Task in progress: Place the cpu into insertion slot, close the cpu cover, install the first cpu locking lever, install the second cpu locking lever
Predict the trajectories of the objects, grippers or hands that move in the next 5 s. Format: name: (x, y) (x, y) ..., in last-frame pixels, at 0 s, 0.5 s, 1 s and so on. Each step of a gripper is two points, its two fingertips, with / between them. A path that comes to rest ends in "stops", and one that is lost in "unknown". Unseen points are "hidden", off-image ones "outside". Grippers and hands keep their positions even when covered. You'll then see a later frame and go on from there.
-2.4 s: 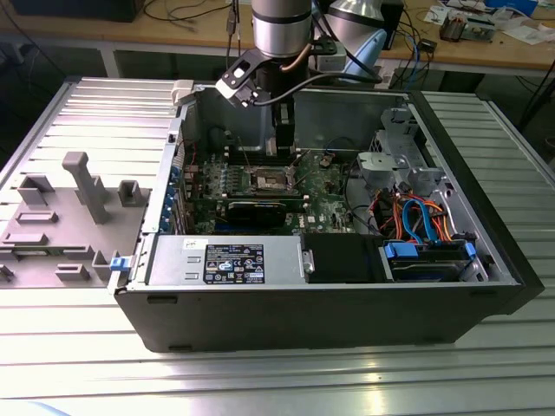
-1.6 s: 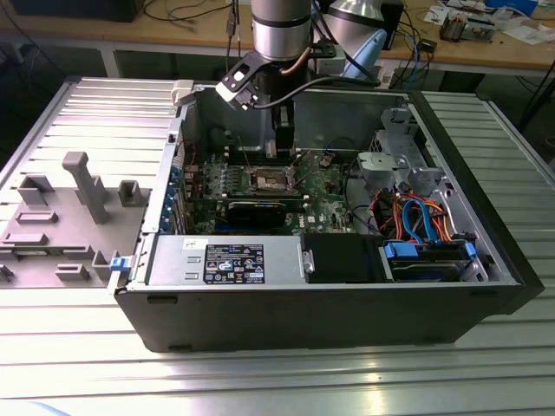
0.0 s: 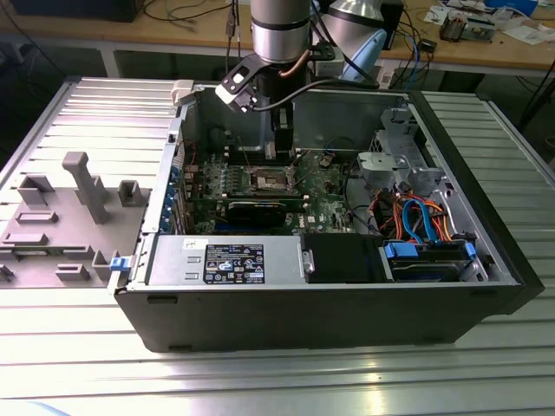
square silver CPU chip: (280, 151) (280, 151) (280, 152) (278, 156) (277, 159) (275, 164) (274, 168) (272, 172) stops
gripper: (282, 160)/(280, 144) (282, 160)/(280, 144) (282, 160)/(280, 144) (281, 165)/(279, 149) (278, 169)/(277, 153) (277, 173)/(275, 157) (276, 177)/(274, 161) (274, 182)/(272, 166) (273, 184)/(272, 168) stops

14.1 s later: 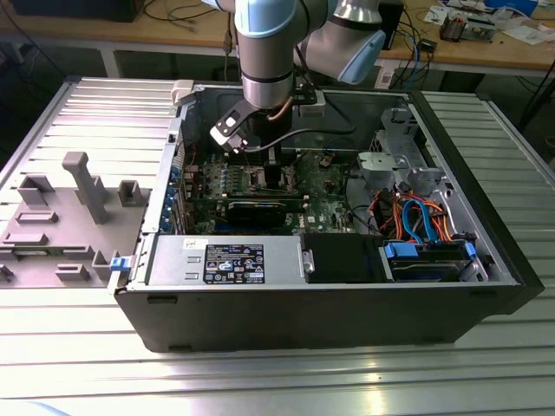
gripper: (273, 188)/(271, 173) (273, 189)/(271, 173) (273, 189)/(271, 171) (273, 189)/(271, 171) (273, 186)/(271, 168) (272, 180)/(271, 171) (271, 176)/(271, 175) stops

